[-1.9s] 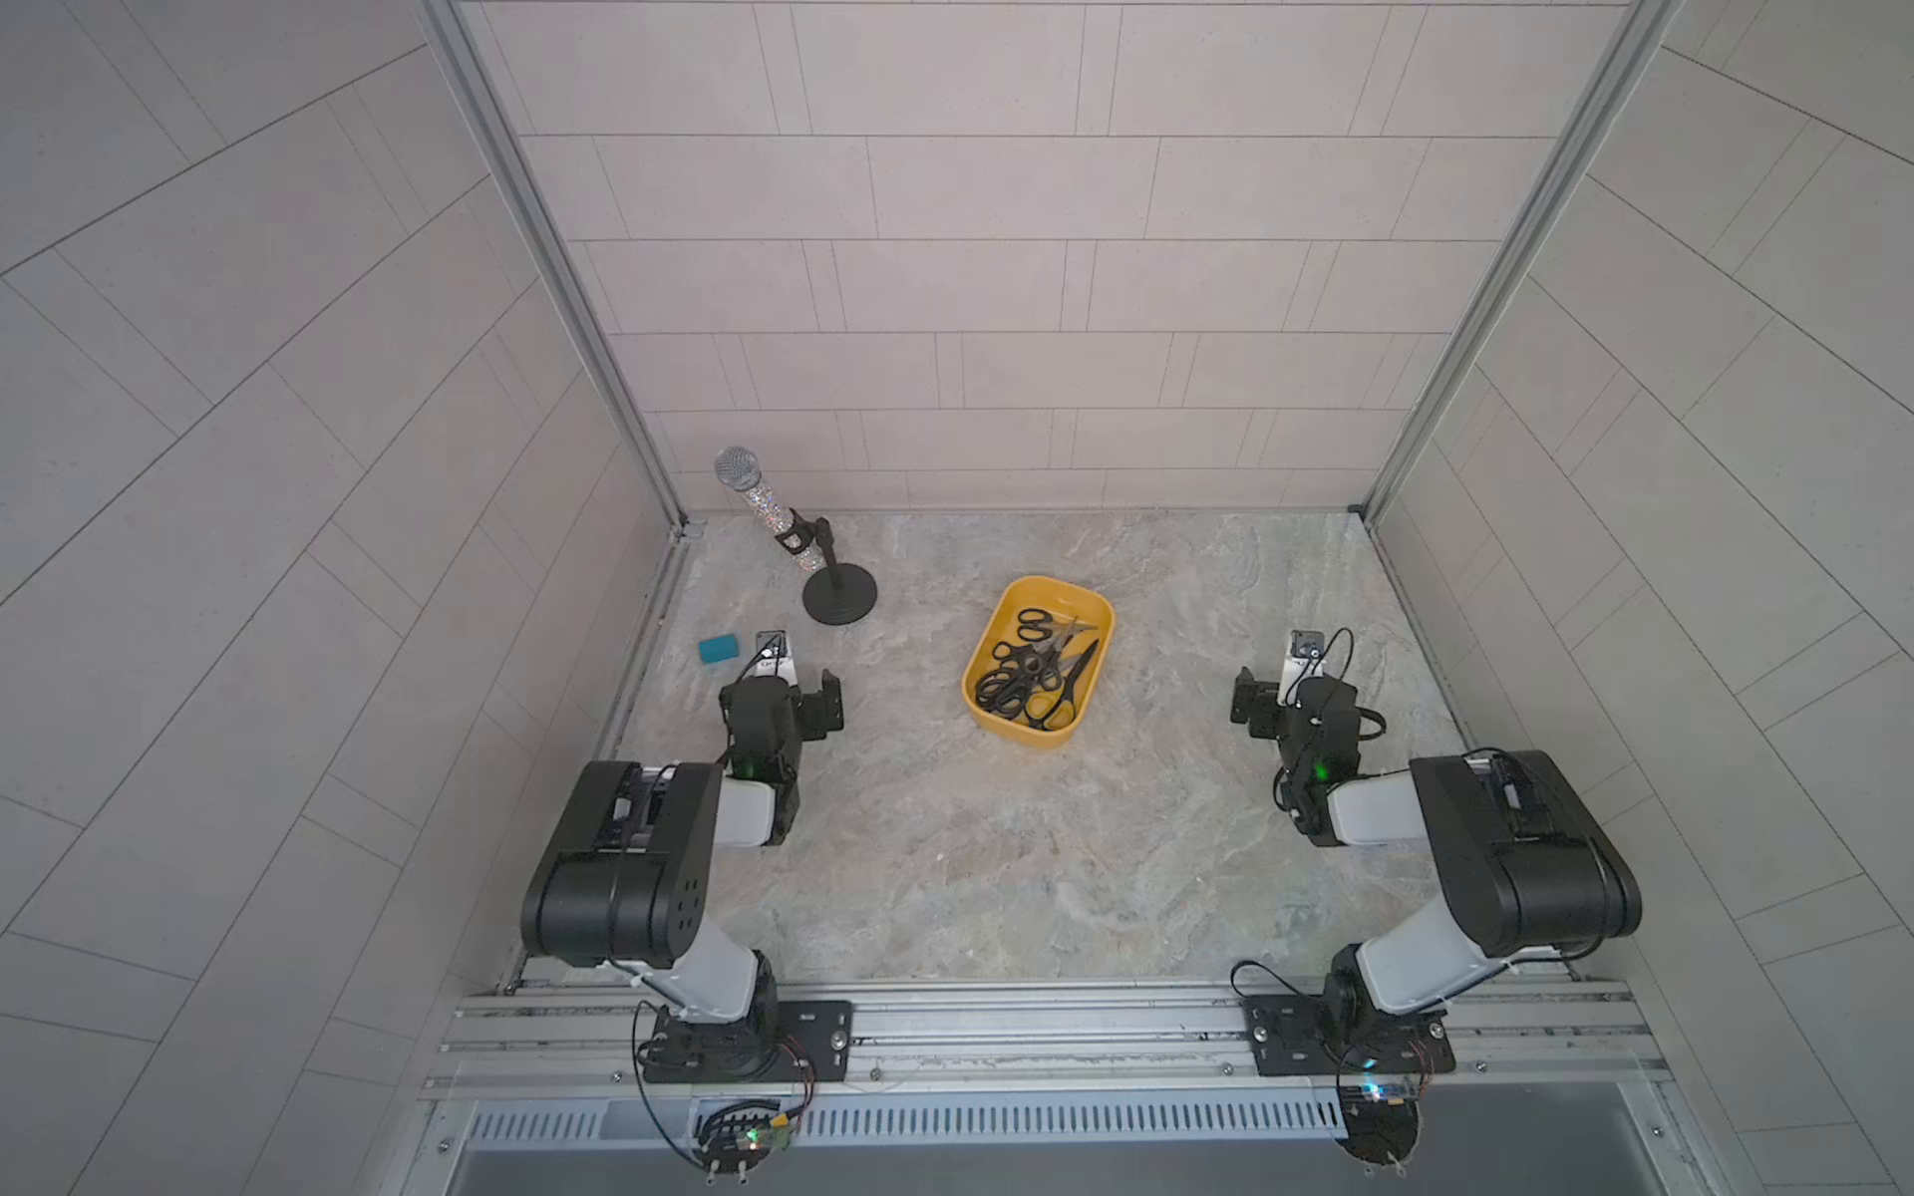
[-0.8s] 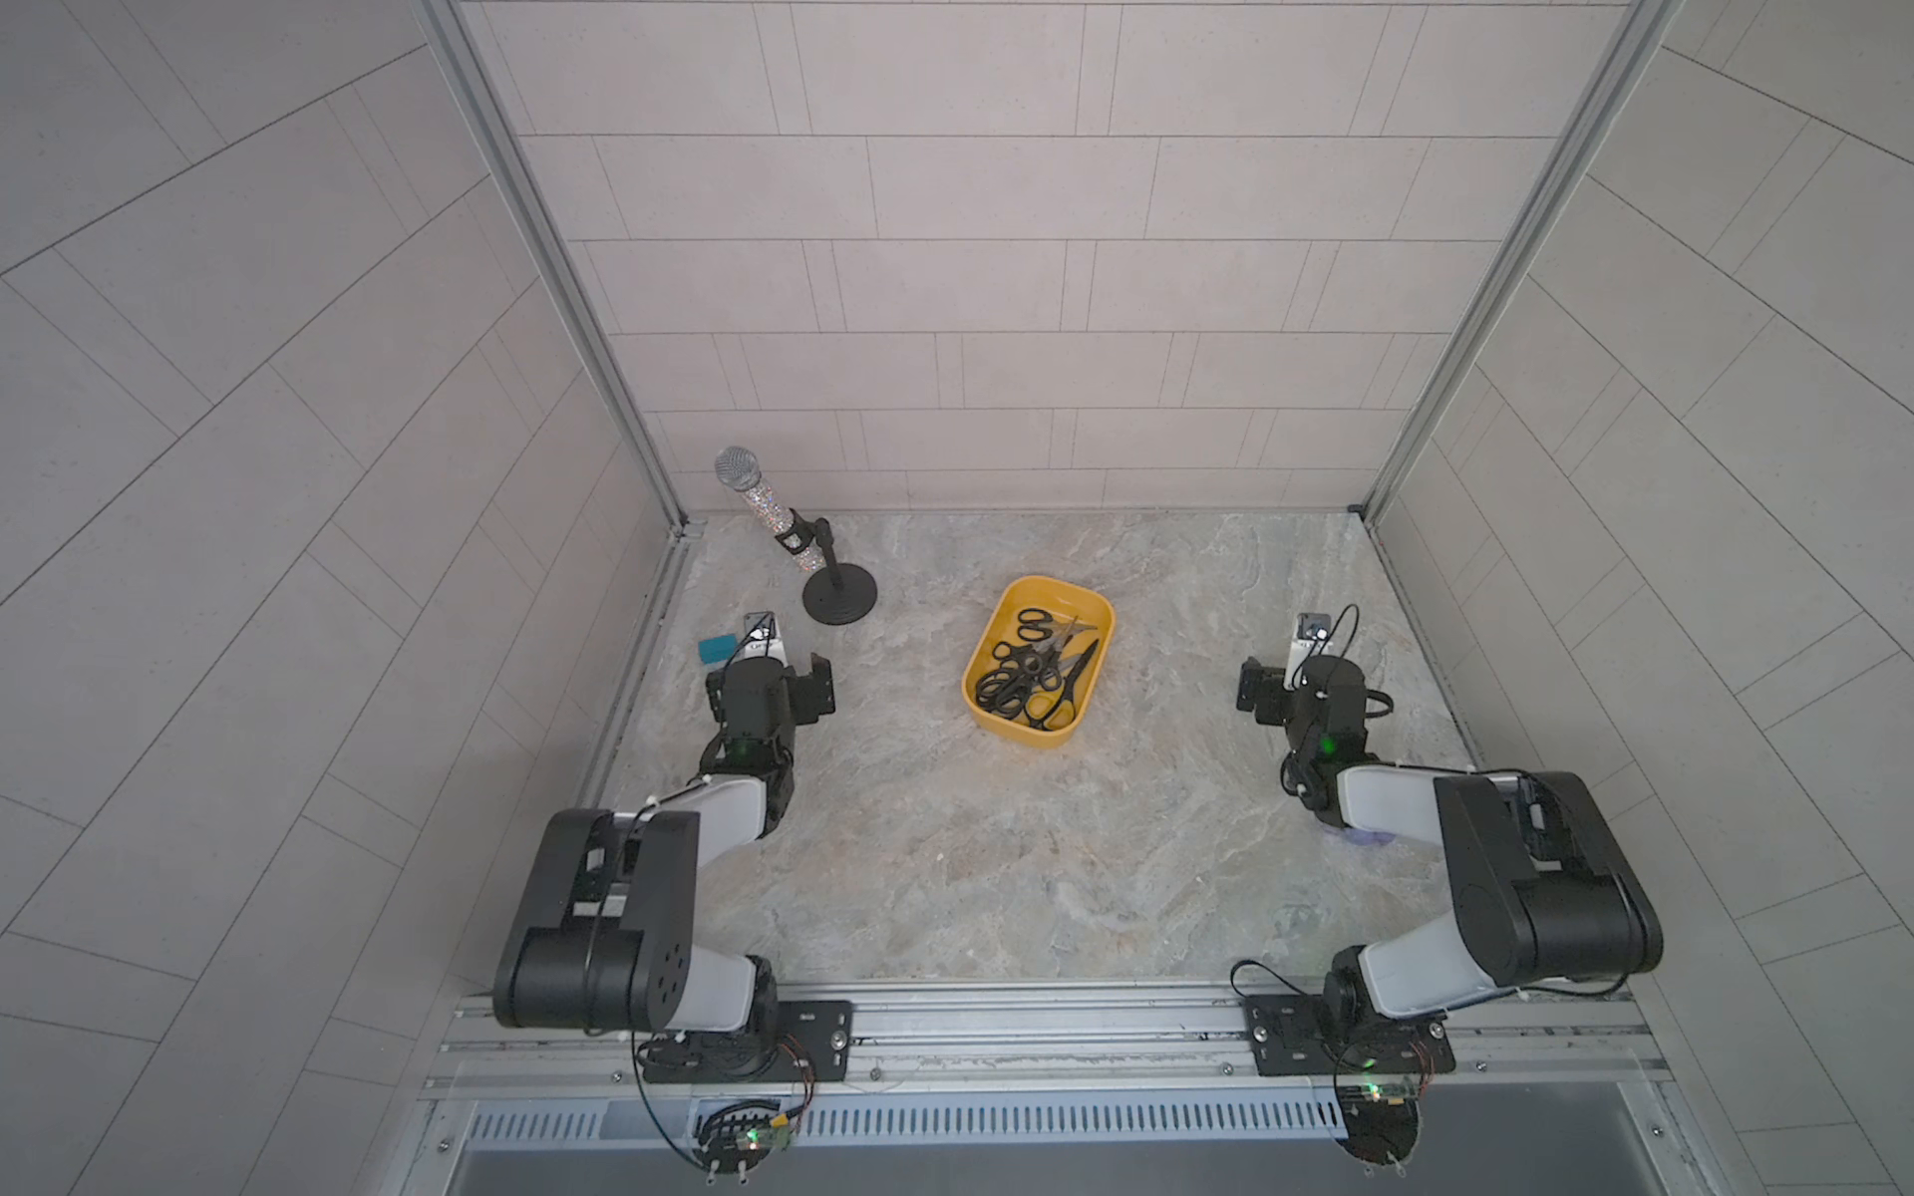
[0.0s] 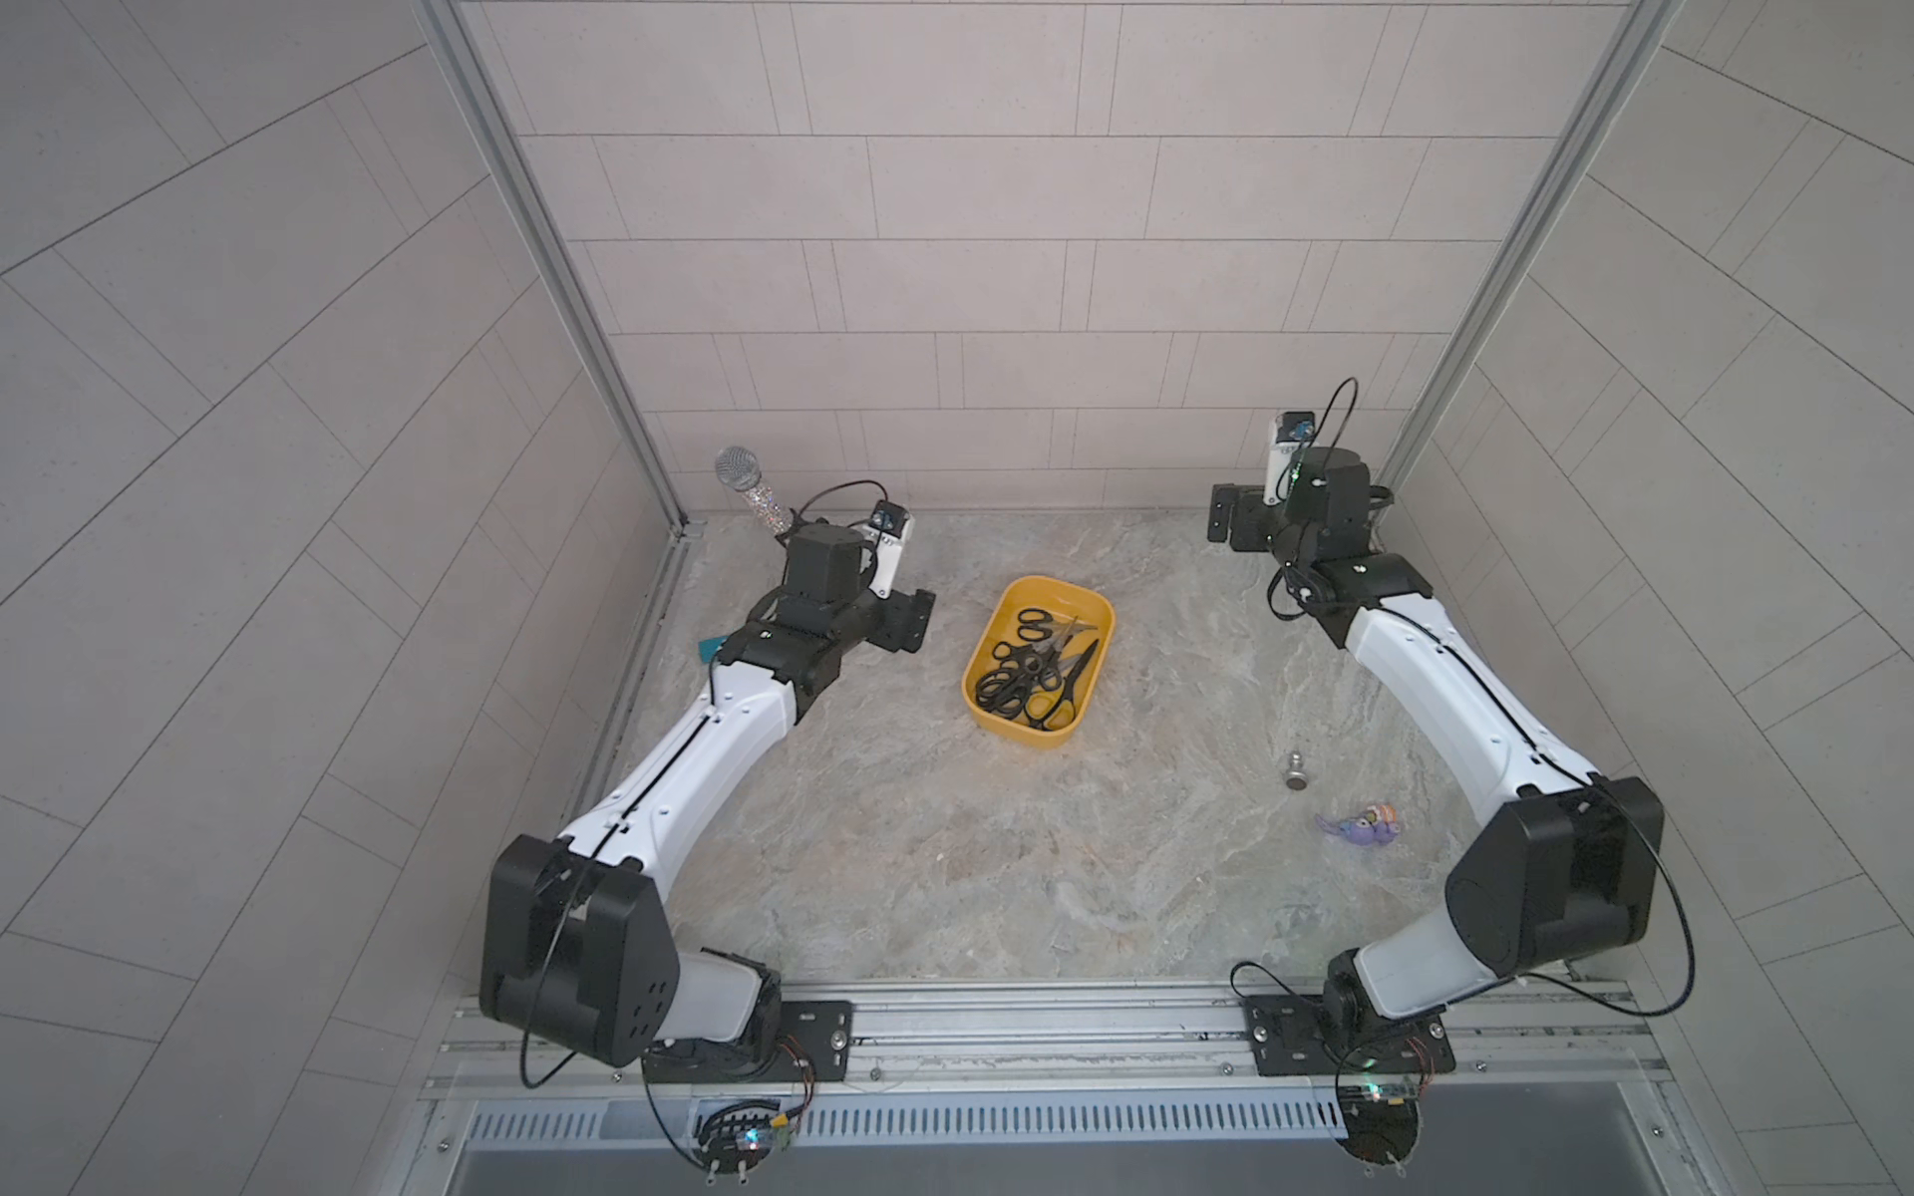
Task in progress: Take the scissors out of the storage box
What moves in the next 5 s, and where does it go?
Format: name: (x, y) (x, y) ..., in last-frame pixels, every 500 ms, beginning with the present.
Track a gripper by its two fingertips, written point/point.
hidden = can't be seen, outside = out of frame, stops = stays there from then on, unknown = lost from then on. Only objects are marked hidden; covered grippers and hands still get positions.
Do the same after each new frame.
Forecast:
left gripper: (870, 598)/(927, 604) (982, 651)/(1023, 661) (1041, 679)/(1071, 691) (1039, 677)/(1066, 689) (1038, 676)/(1061, 687) (1041, 675)/(1055, 681) (1041, 673)/(1053, 679) (1032, 667)/(1044, 673) (996, 661)/(1007, 664) (915, 764)/(927, 767) (901, 788)/(913, 788)
right gripper: (1217, 493)/(1289, 499) (1174, 540)/(1232, 546) (1148, 571)/(1196, 577) (1155, 569)/(1203, 575) (1160, 569)/(1208, 575) (1160, 571)/(1208, 577) (1158, 571)/(1205, 577) (1155, 574)/(1202, 580) (1143, 582)/(1191, 588) (1106, 611)/(1148, 614) (1095, 621)/(1137, 624)

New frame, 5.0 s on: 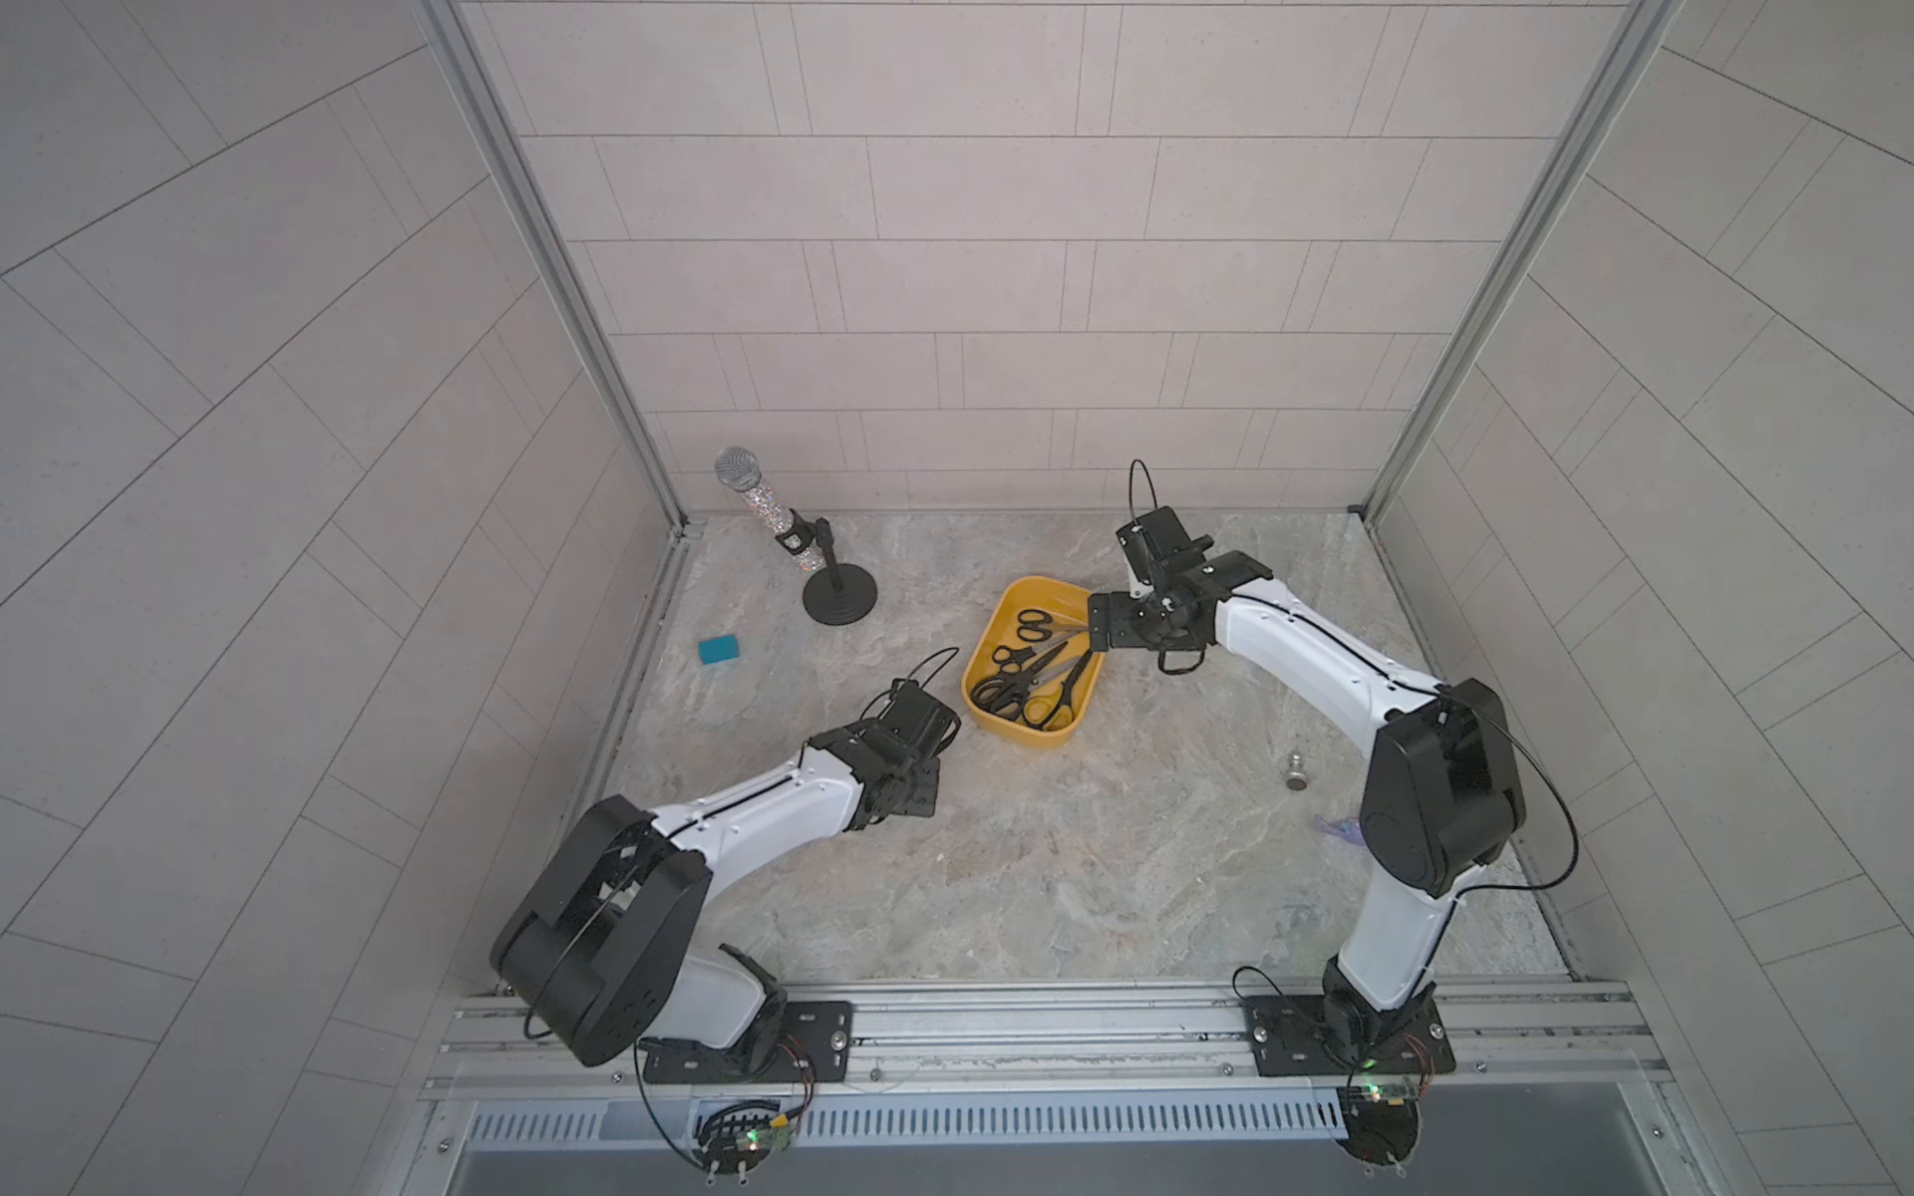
left gripper: (900, 789)/(912, 789) (900, 776)/(914, 776) (900, 768)/(916, 768) (898, 768)/(919, 768) (894, 756)/(927, 756) (936, 664)/(972, 667) (951, 659)/(984, 659) (954, 663)/(987, 663) (983, 681)/(1016, 685) (995, 699)/(1028, 707) (999, 700)/(1029, 709)
right gripper: (1095, 622)/(1137, 625) (1095, 620)/(1137, 623) (1095, 619)/(1137, 622) (1095, 617)/(1137, 620) (1095, 610)/(1137, 613) (1104, 604)/(1145, 607) (1099, 639)/(1131, 647) (1090, 651)/(1116, 660) stops

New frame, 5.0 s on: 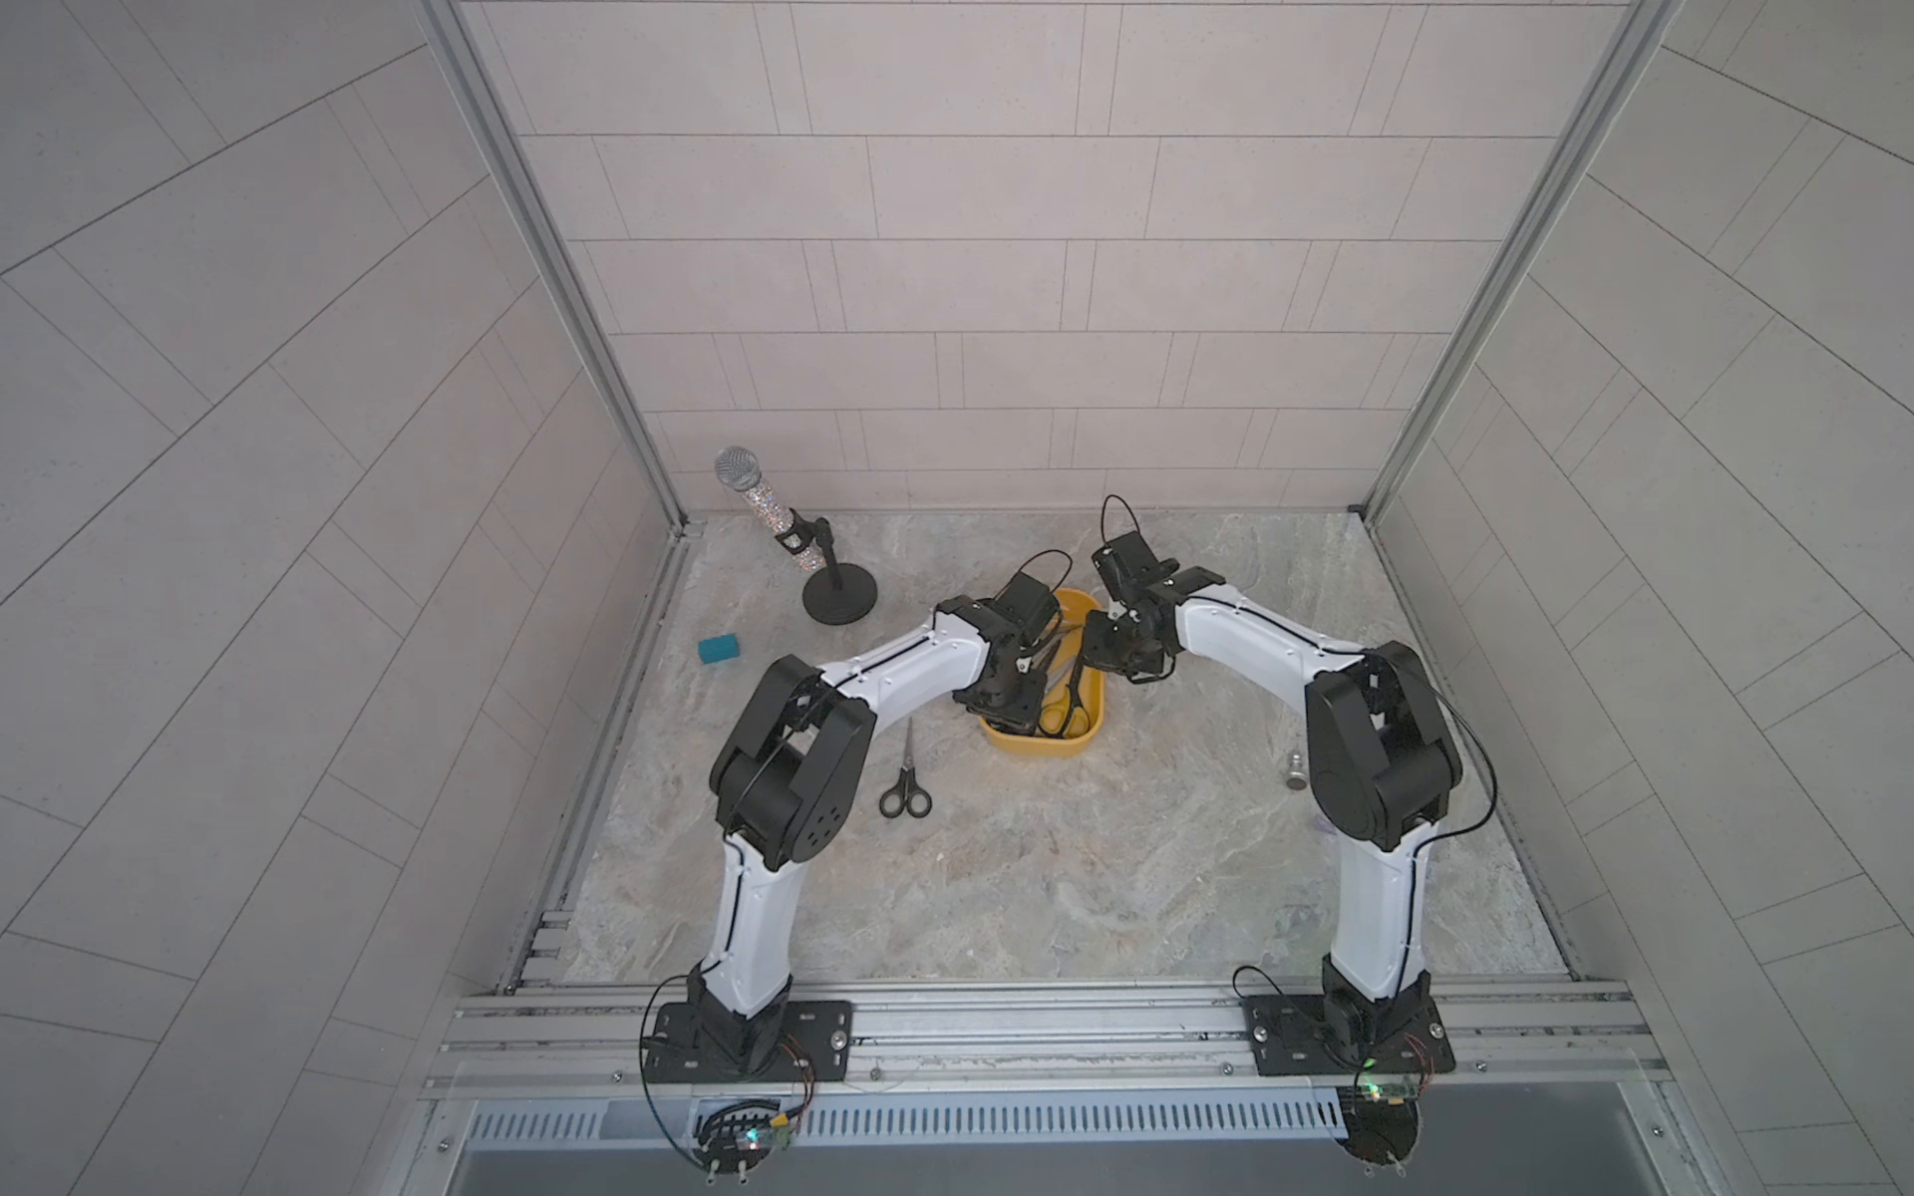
yellow storage box: (1041, 673) (1036, 673) (1035, 673) (1035, 673) (1048, 654) (1077, 625) stops
large all-black scissors: (1023, 691) (1018, 691) (1017, 691) (1015, 686) hidden hidden hidden (975, 756) stops
black-handled scissors with silver blades: (1041, 634) hidden hidden (1035, 634) (1047, 617) (1071, 595) stops
left gripper: (999, 700)/(1029, 709) (1001, 700)/(1026, 709) (1006, 700)/(1021, 706) (1006, 691)/(1018, 697) (996, 670)/(1008, 672) (964, 725)/(976, 725) (968, 764)/(980, 764) (969, 779)/(981, 779) (968, 780)/(985, 780) (964, 778)/(993, 778) (981, 736)/(1014, 738)
right gripper: (1088, 649)/(1104, 655) (1086, 649)/(1101, 655) (1086, 649)/(1101, 655) (1086, 649)/(1101, 655) (1095, 631)/(1110, 637) (1122, 610)/(1137, 616) stops

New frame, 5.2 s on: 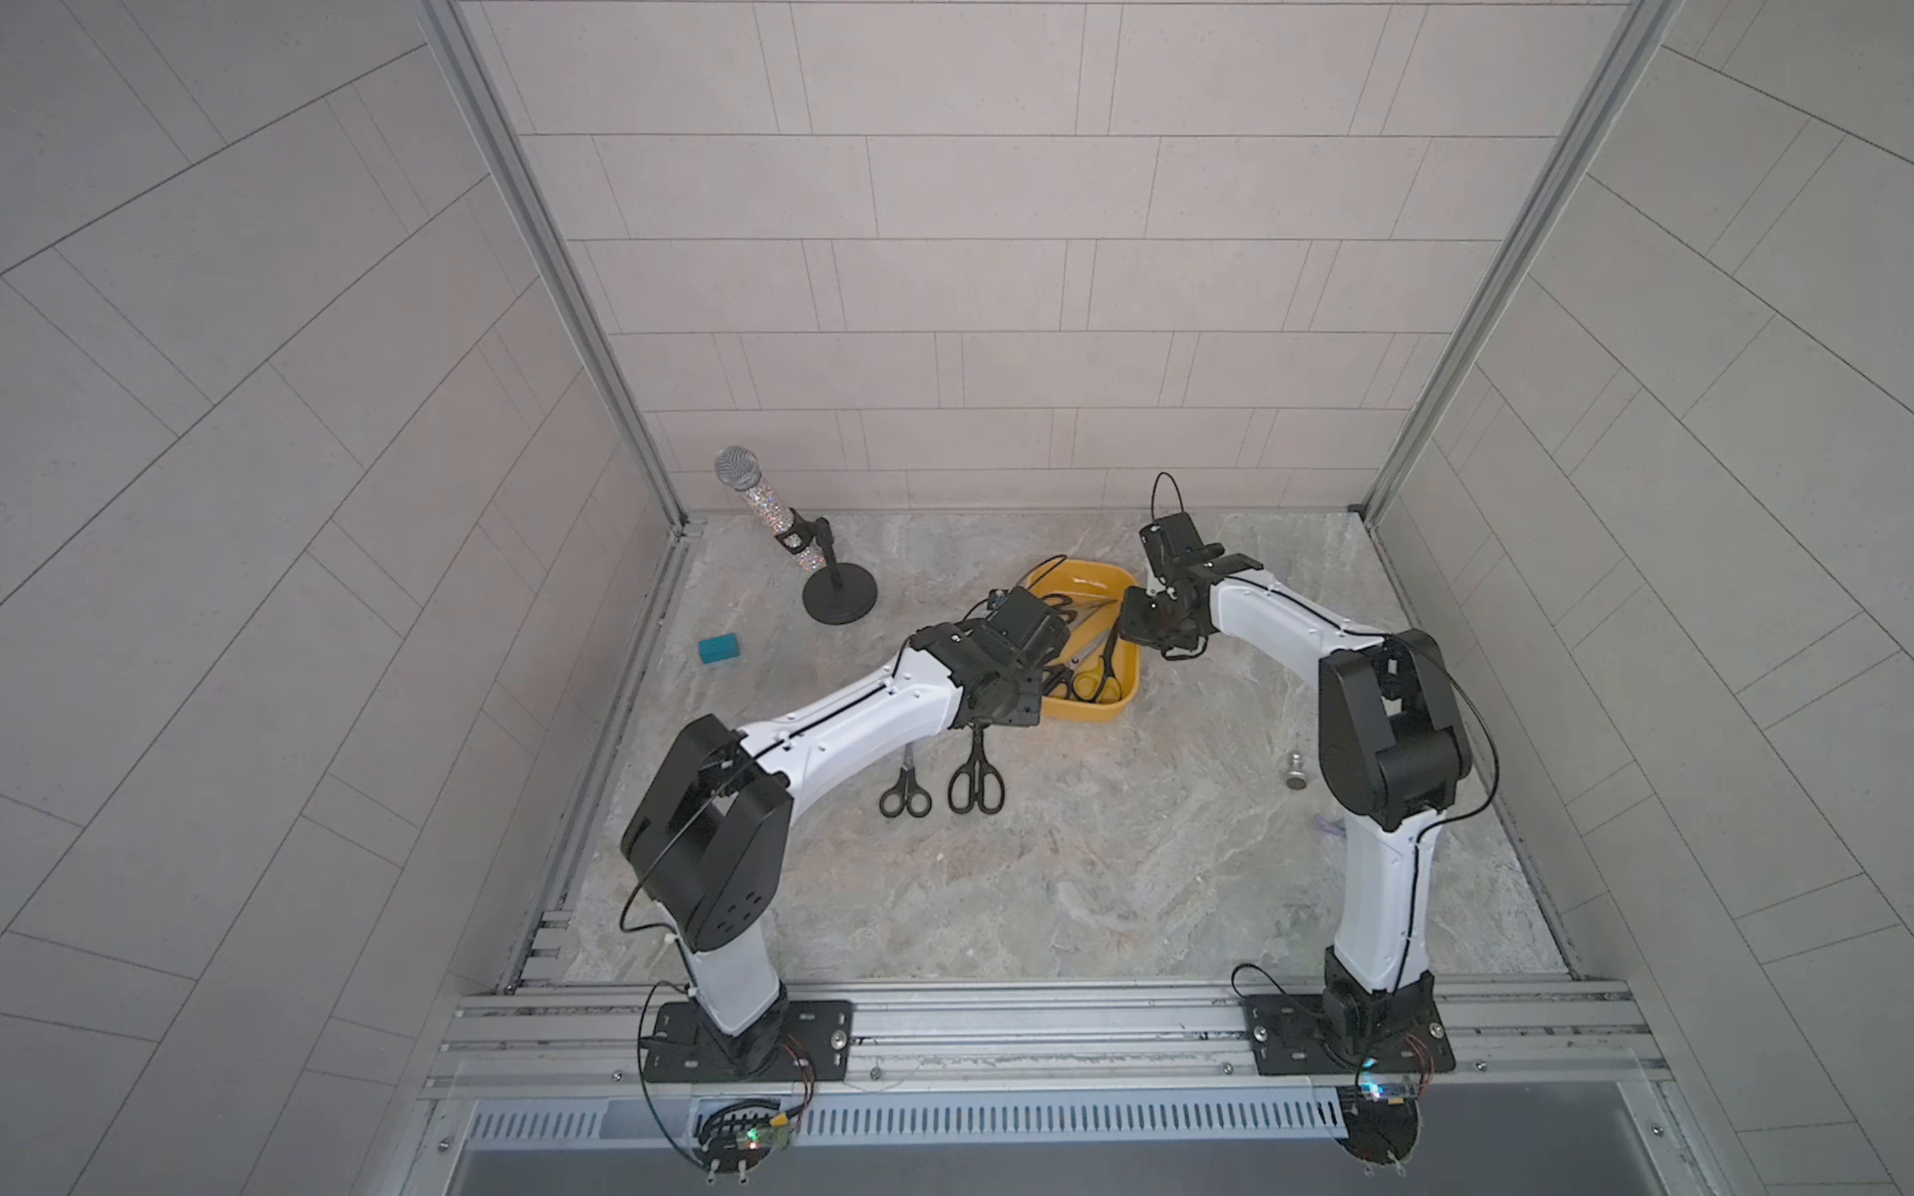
yellow storage box: (1083, 637) (1086, 667) (1088, 689) (1087, 700) (1084, 699) (1079, 697) stops
black-handled scissors with silver blades: (1074, 607) (1071, 637) (1065, 655) stops
left gripper: (993, 709)/(1026, 712) (1023, 679)/(1056, 688) (1031, 673)/(1062, 684) (1036, 667)/(1063, 679) stops
right gripper: (1128, 622)/(1142, 628) (1133, 649)/(1148, 652) (1133, 665)/(1148, 666) (1133, 673)/(1148, 673) (1132, 671)/(1147, 671) (1128, 667)/(1142, 667) stops

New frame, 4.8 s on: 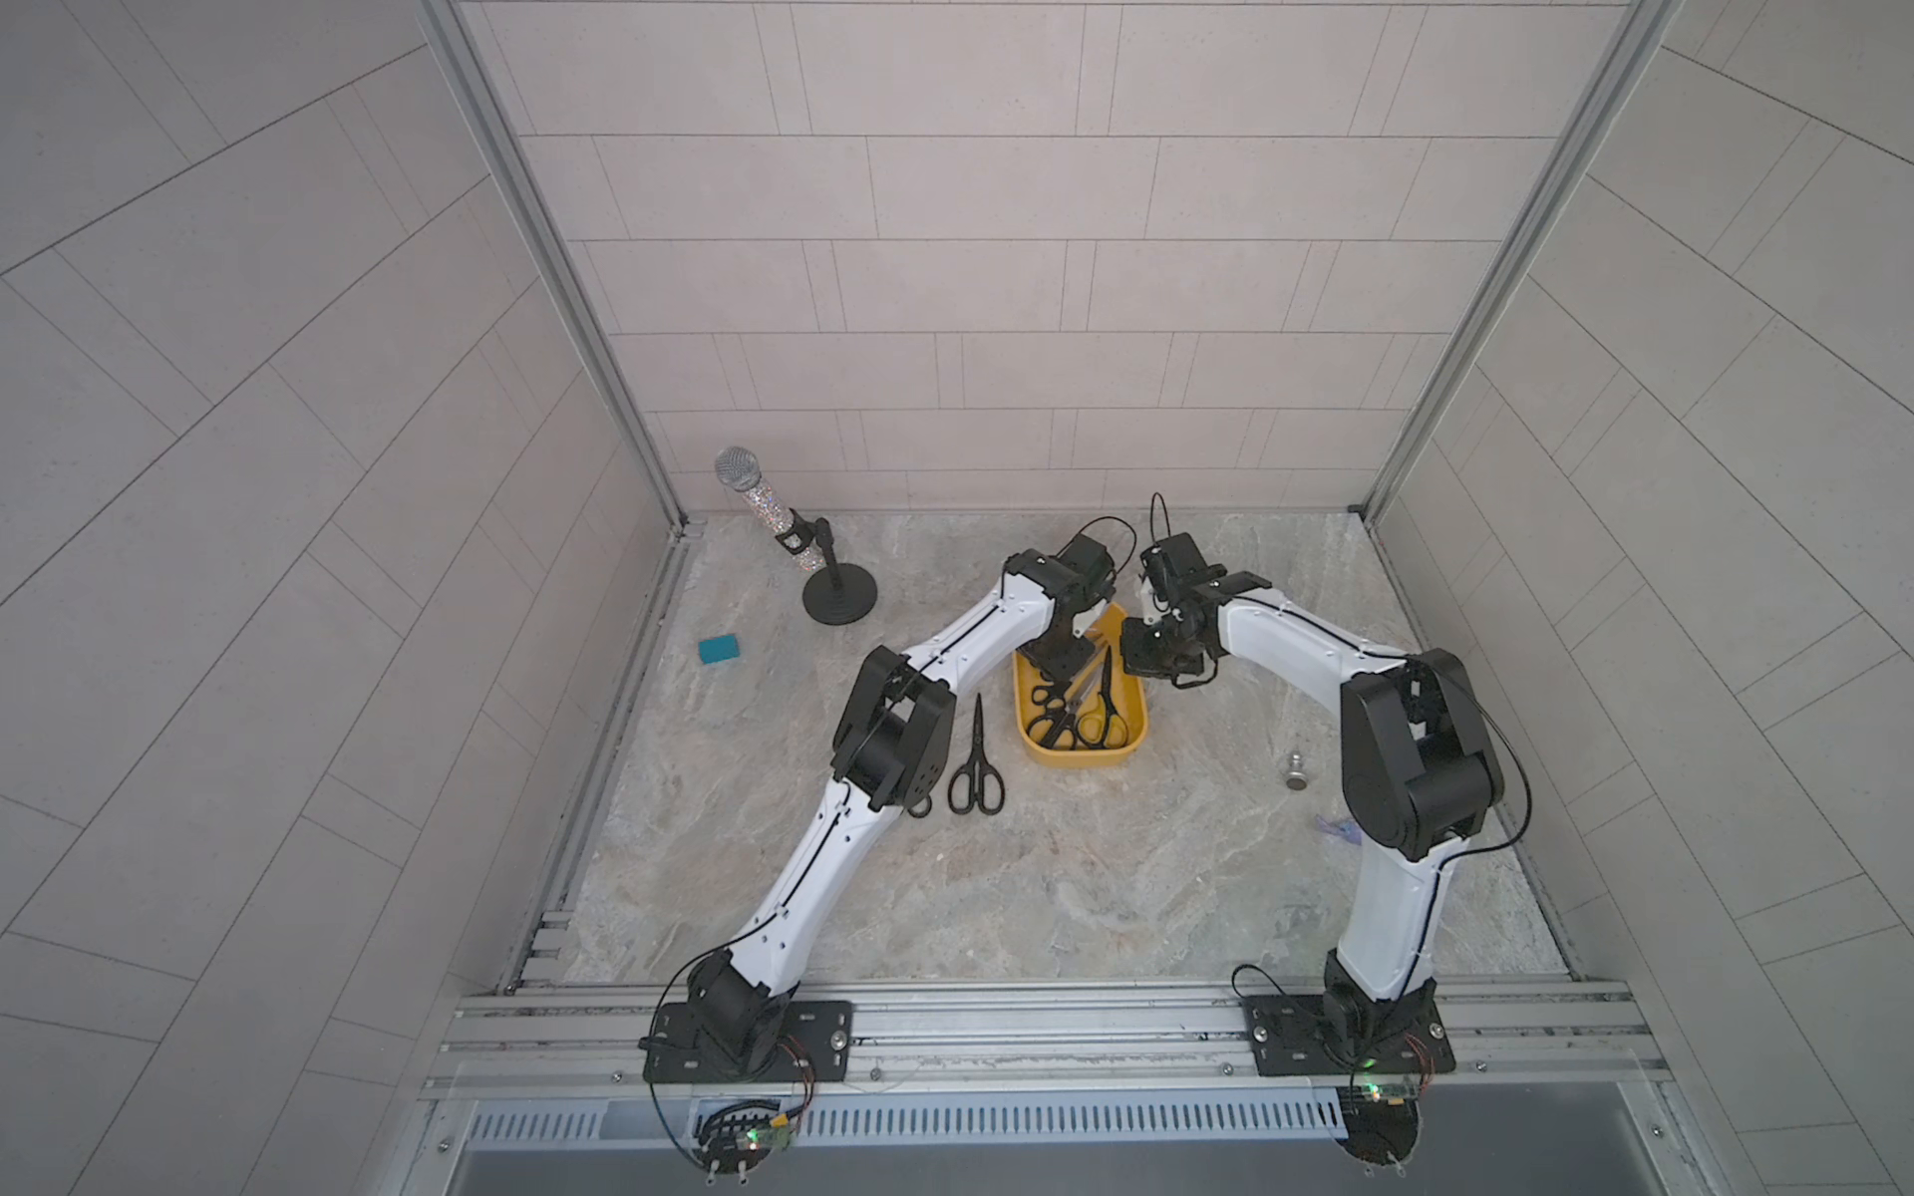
yellow storage box: (1080, 682) (1074, 682) (1074, 682) (1071, 684) (1073, 687) (1074, 688) (1074, 688) (1079, 673) (1089, 648) (1101, 627) (1109, 627)
black-handled scissors with silver blades: (1059, 658) (1051, 658) (1050, 658) (1050, 658) (1054, 664) (1056, 669) (1056, 670) (1056, 668) (1061, 660) (1065, 684) (1080, 757)
left gripper: (1041, 661)/(1065, 673) (1033, 653)/(1057, 665) (1032, 652)/(1053, 664) (1032, 652)/(1053, 664) (1036, 658)/(1053, 668) (1042, 665)/(1055, 672) (1044, 667)/(1056, 673) (1046, 657)/(1058, 663) (1047, 645)/(1059, 650) (1044, 669)/(1056, 672) (1047, 742)/(1064, 745)
right gripper: (1128, 655)/(1142, 655) (1125, 655)/(1140, 655) (1124, 655)/(1139, 655) (1122, 655)/(1137, 655) (1121, 655)/(1137, 655) (1121, 655)/(1137, 655) (1121, 655)/(1137, 655) (1127, 647)/(1142, 649) (1136, 628)/(1151, 632) (1146, 610)/(1161, 616) (1151, 612)/(1166, 618)

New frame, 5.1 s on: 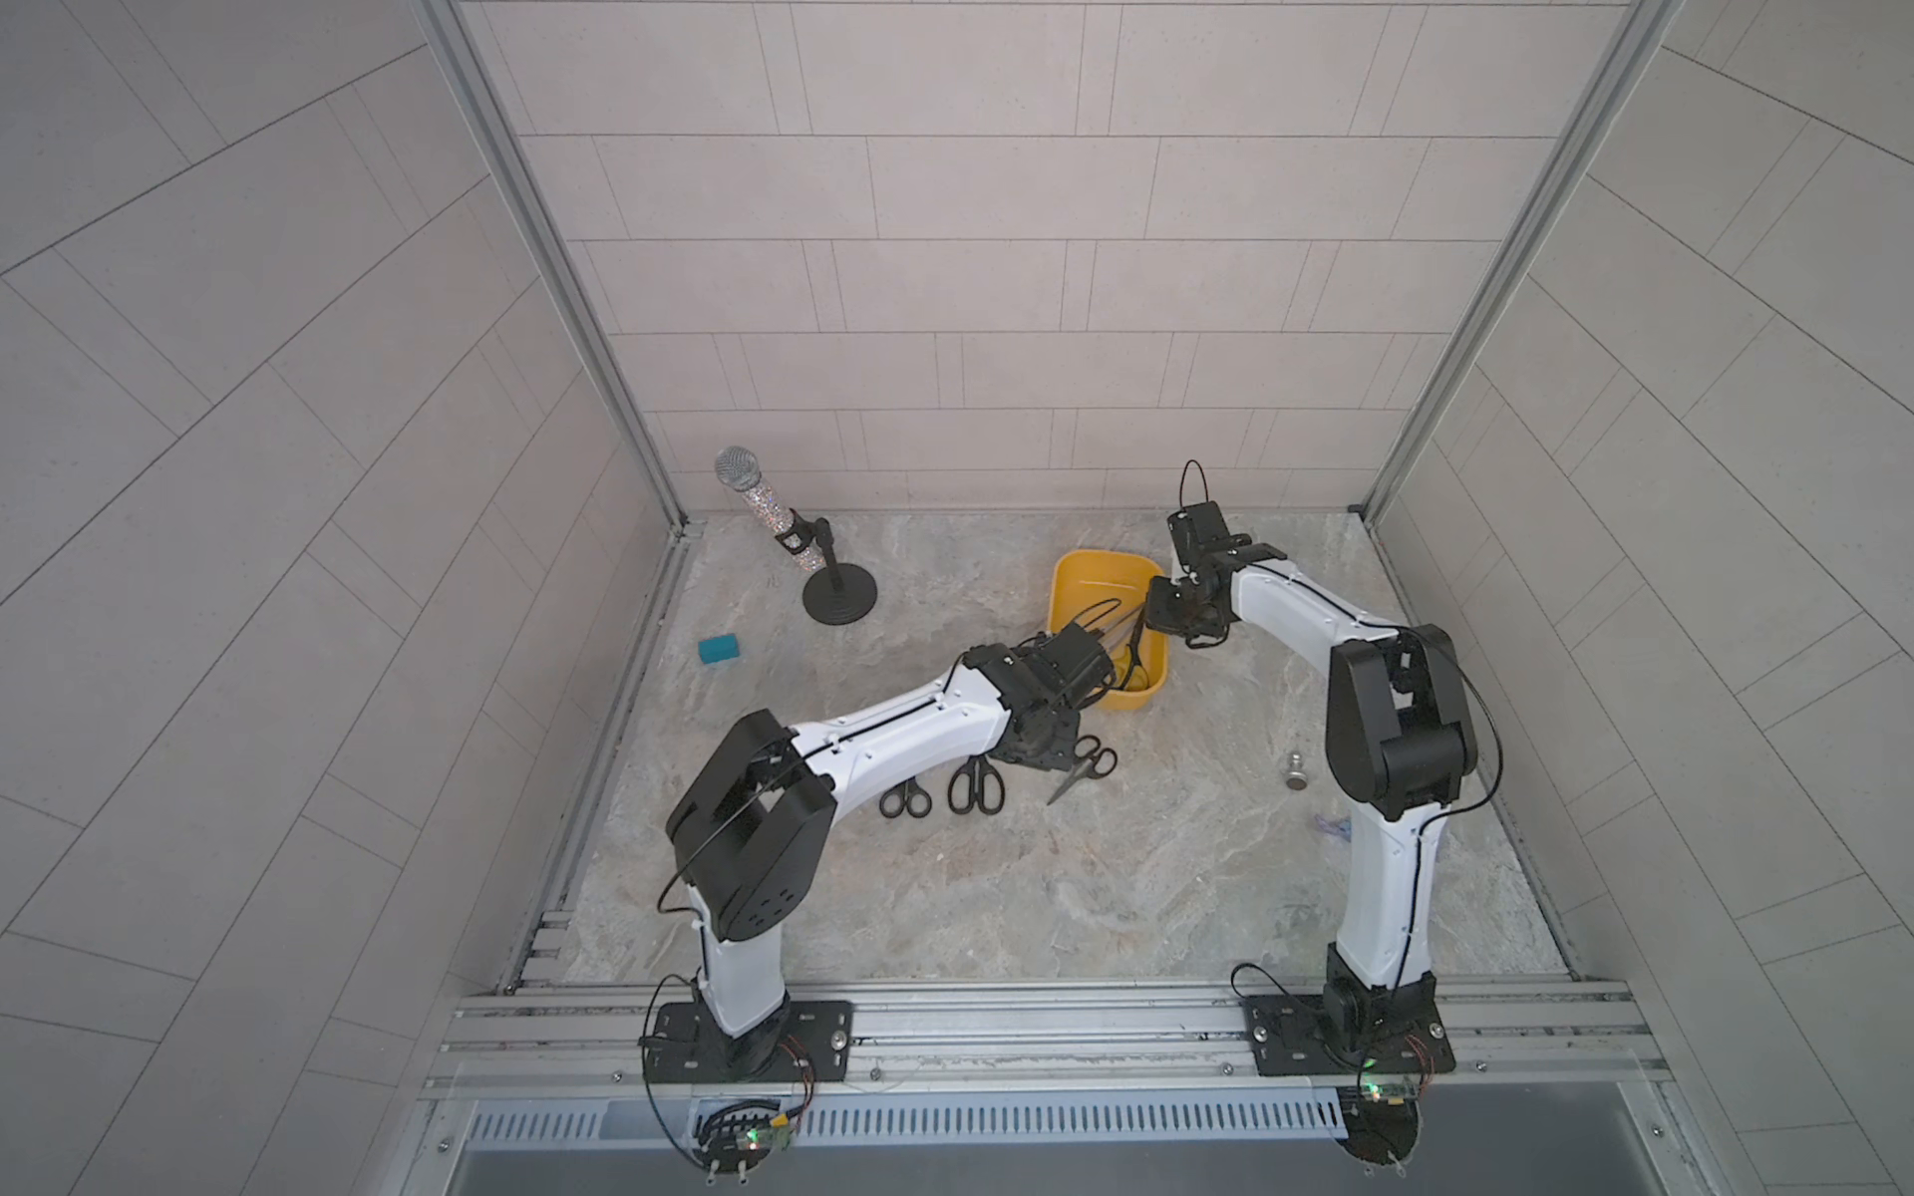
left gripper: (1050, 750)/(1068, 753) (1056, 762)/(1083, 771) (1056, 745)/(1086, 756) (965, 687)/(1003, 695) (917, 679)/(959, 684) (879, 672)/(924, 675) (875, 667)/(920, 669) (867, 667)/(912, 667) stops
right gripper: (1151, 613)/(1166, 619) (1151, 613)/(1172, 619) (1154, 610)/(1184, 616) (1156, 623)/(1191, 631) (1122, 709)/(1154, 723) (1092, 776)/(1122, 793) (1080, 769)/(1109, 784) (1080, 771)/(1103, 786) (1079, 769)/(1094, 780) (1061, 775)/(1076, 774) (1029, 777)/(1044, 774)

